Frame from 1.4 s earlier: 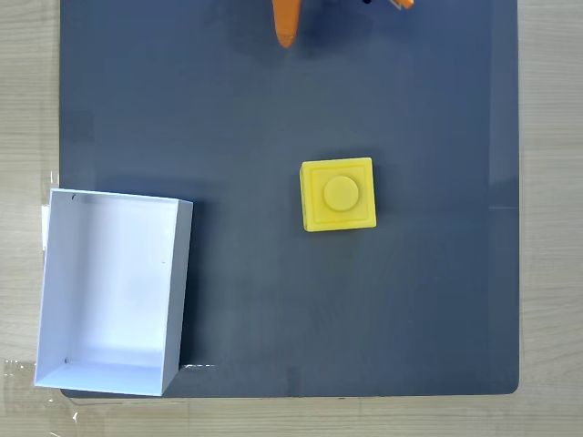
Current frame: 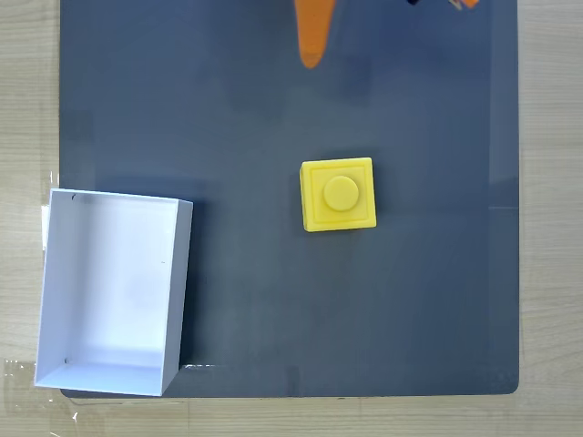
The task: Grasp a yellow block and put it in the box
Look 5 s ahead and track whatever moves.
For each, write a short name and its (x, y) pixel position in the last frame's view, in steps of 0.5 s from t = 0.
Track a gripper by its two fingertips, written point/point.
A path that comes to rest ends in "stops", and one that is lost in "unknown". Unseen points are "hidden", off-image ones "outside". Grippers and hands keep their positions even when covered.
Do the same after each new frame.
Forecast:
yellow block: (338, 194) (338, 194) (338, 194) (338, 192) (338, 191) (349, 203) (207, 279) (95, 301) (89, 303) (104, 305) (116, 306)
gripper: (318, 59)/(318, 60) (316, 83)/(343, 156) (313, 137)/(339, 215) (326, 160)/(352, 229) (330, 163)/(349, 212) (334, 172)/(353, 217) (258, 242)/(263, 307) (102, 263)/(70, 316) (118, 271)/(93, 315) (139, 257)/(117, 307) (133, 243)/(97, 328)

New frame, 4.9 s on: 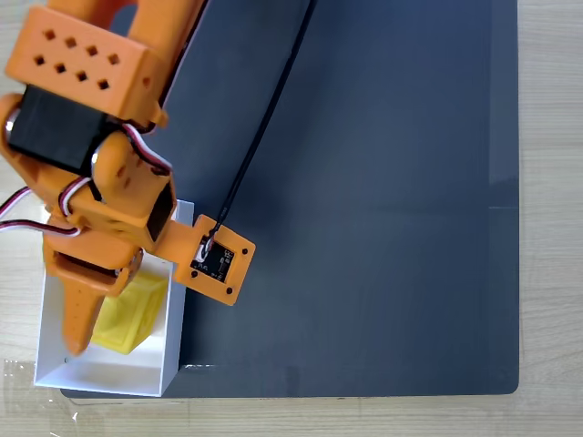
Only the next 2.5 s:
gripper: (145, 237)/(113, 319) (89, 196)/(53, 236) outside (301, 26)/(301, 26) (300, 41)/(300, 41) (300, 41)/(300, 41)

